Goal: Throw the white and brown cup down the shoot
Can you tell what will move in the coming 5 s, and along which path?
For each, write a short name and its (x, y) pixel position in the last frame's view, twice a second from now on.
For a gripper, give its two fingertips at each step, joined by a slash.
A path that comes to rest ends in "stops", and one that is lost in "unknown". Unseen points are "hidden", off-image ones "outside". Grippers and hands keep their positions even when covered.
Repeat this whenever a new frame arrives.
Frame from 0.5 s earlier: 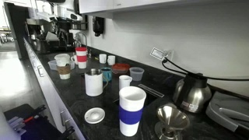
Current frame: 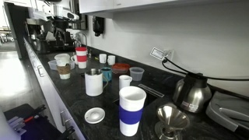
gripper: (65, 50)/(58, 45) (63, 50)/(56, 46) (62, 50)/(55, 46) (55, 55)/(49, 51) (54, 54)/(48, 51) (51, 57)/(45, 54) (52, 57)/(47, 55) (54, 59)/(51, 56) (61, 63)/(58, 61) (62, 65)/(59, 63) (65, 66)/(62, 63)

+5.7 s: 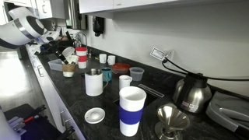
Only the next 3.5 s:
white paper cup with brown sleeve: (70, 65) (78, 62) (88, 58) (92, 60) (92, 63) hidden hidden hidden
gripper: (67, 63)/(66, 62) (74, 61)/(73, 61) (85, 56)/(84, 56) (90, 57)/(89, 57) (90, 61)/(89, 60) (92, 61)/(87, 60) stops

